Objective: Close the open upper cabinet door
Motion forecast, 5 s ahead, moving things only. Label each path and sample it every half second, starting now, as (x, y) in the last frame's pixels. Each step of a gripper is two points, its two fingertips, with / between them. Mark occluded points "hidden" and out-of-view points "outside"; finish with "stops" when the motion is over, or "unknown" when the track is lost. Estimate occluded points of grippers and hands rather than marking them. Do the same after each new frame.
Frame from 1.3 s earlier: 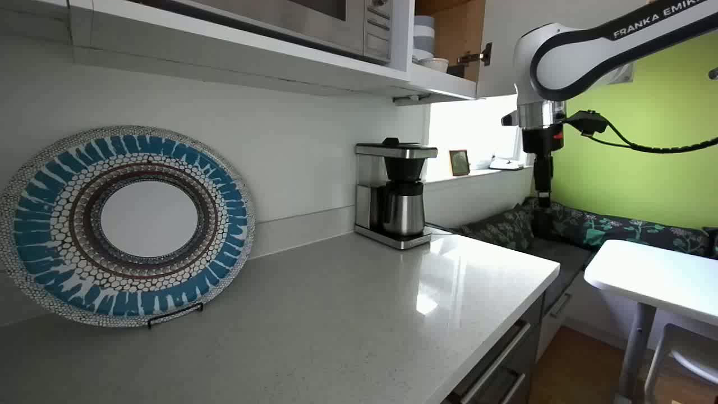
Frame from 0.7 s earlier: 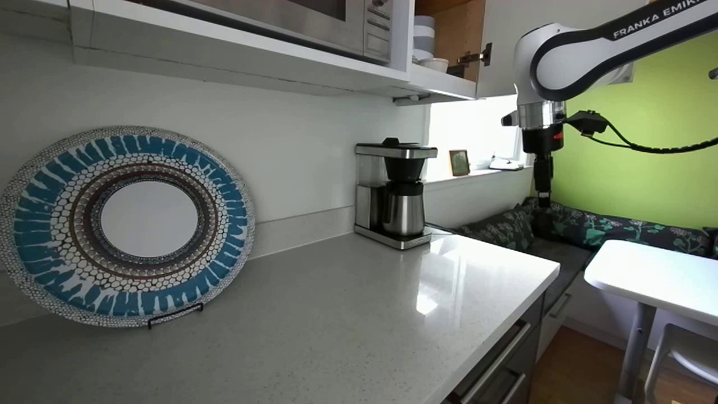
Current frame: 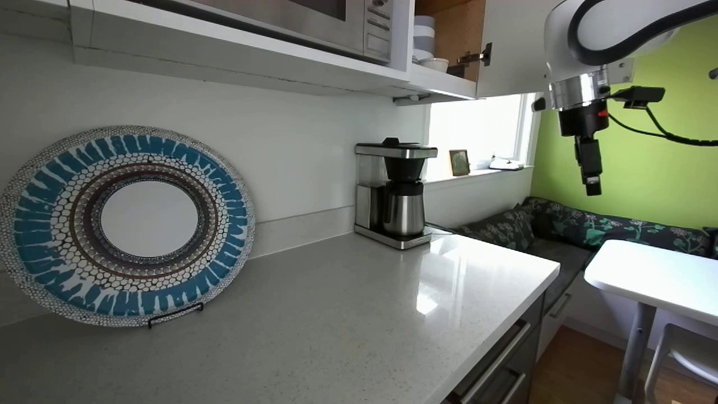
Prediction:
gripper: (588, 184)/(593, 195) (648, 185)/(655, 191) (679, 182)/(684, 186) (683, 181)/(690, 183) (693, 173)/(695, 173) (694, 154)/(688, 147) (677, 133)/(667, 121) (682, 127)/(669, 114) (670, 123)/(658, 103) (651, 114)/(642, 89) (635, 102)/(632, 89)

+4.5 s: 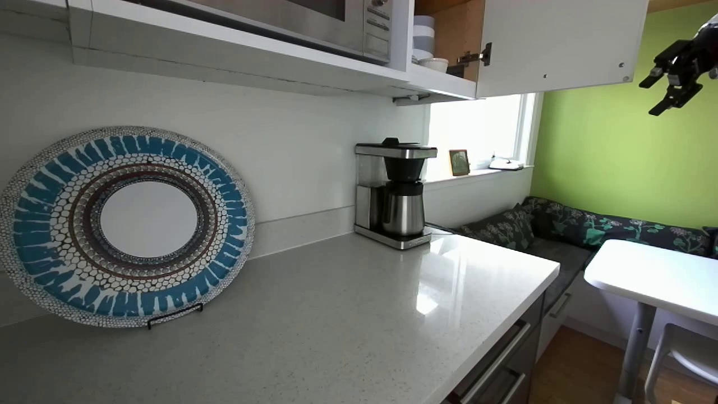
white cabinet door: (561, 44) (561, 44) (561, 44) (561, 44) (560, 44) (557, 43) (551, 42) (535, 41) (506, 41) (475, 43) (451, 45)
gripper: (652, 115)/(643, 89) (636, 103)/(632, 89) (631, 82)/(631, 81) (631, 74)/(631, 74) (630, 74)/(630, 73) (626, 71)/(626, 71) (617, 68)/(617, 67) (598, 52)/(598, 52) (521, 26)/(521, 26) (483, 41)/(483, 40) (528, 47)/(522, 28)

